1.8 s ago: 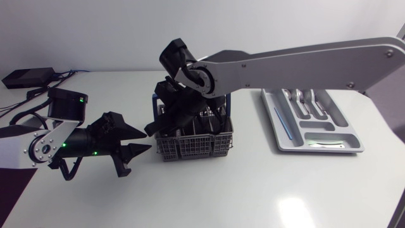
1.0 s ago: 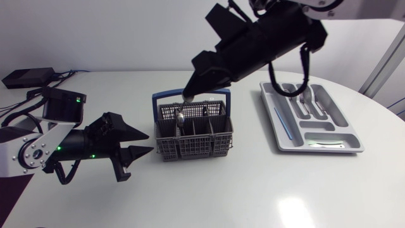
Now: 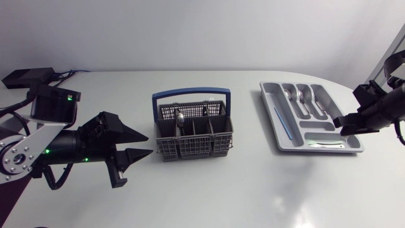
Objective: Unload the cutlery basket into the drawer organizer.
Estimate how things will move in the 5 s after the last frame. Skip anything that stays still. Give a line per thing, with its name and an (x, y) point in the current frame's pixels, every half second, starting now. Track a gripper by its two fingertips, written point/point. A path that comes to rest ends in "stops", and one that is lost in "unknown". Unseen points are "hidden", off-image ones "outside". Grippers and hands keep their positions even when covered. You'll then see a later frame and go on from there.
robot's left gripper: (145, 142)/(150, 155) (145, 142)/(150, 156) (145, 140)/(150, 154) (151, 137)/(157, 151) (156, 134)/(162, 147) (159, 132)/(165, 144) (160, 132)/(166, 144) (160, 132)/(166, 144) (160, 133)/(166, 144) (162, 120)/(169, 130) (166, 120)/(173, 126)
robot's right gripper: (337, 132)/(337, 132) (321, 137)/(322, 137) (302, 131)/(316, 131) (264, 113)/(277, 108) (202, 118)/(216, 111) (177, 121)/(191, 114) (169, 121)/(183, 114) (167, 122)/(177, 116) (168, 127)/(175, 122) (174, 126)/(183, 119) (184, 125)/(197, 116)

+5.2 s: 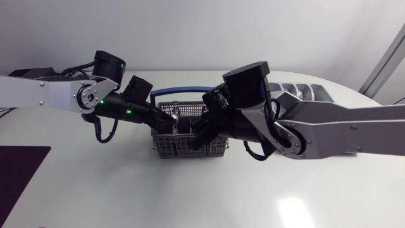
small metal spoon: (175, 125) (178, 124) (181, 123) (184, 122) (179, 118) (174, 113) (177, 130) (188, 163) (197, 181) (203, 185) (207, 188)
robot's left gripper: (167, 120)/(174, 125) (171, 121)/(177, 125) (175, 119)/(179, 121) (183, 120)/(183, 120) (177, 120)/(177, 120) (173, 113)/(173, 113) (174, 131)/(174, 131) (184, 172)/(184, 172) (195, 189)/(194, 189) (198, 192)/(197, 192) (199, 180)/(195, 198)
robot's right gripper: (186, 125)/(199, 116) (185, 124)/(198, 115) (182, 130)/(195, 120) (183, 132)/(196, 122) (184, 133)/(196, 123) (187, 122)/(199, 111) (195, 149)/(206, 129) (202, 188)/(205, 157) (199, 209)/(196, 182) (196, 200)/(196, 197) (199, 203)/(199, 203)

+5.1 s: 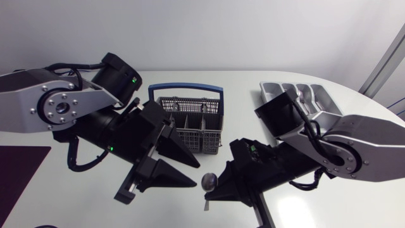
small metal spoon: (208, 189) (280, 144) (319, 137) (324, 144) hidden hidden (323, 144) stops
robot's left gripper: (195, 167)/(191, 188) (164, 127)/(171, 145) (148, 119)/(160, 140) (139, 114)/(154, 136) (119, 113)/(136, 131) (123, 122)/(133, 133) (147, 134)/(149, 136) (153, 136)/(155, 138) (156, 139)/(158, 141) (153, 137)/(155, 139) (142, 136)/(144, 138)
robot's right gripper: (204, 198)/(204, 198) (272, 141)/(272, 141) (323, 133)/(323, 133) (338, 141)/(338, 141) (339, 137)/(355, 120) (260, 135)/(271, 121) (224, 125)/(225, 124) (227, 126)/(228, 125) (231, 126)/(232, 125) (230, 128)/(230, 127) (241, 127)/(242, 126)

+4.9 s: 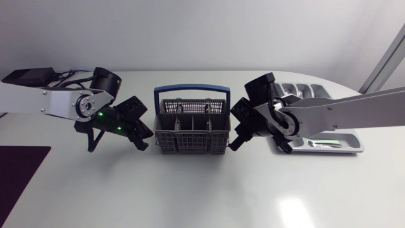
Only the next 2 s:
robot's left gripper: (148, 135)/(149, 138) (119, 116)/(127, 124) (95, 110)/(111, 120) (78, 115)/(107, 129) (64, 125)/(97, 136)
robot's right gripper: (237, 128)/(238, 127) (257, 116)/(266, 109) (289, 115)/(321, 98) (305, 128)/(344, 113) (312, 135)/(352, 129)

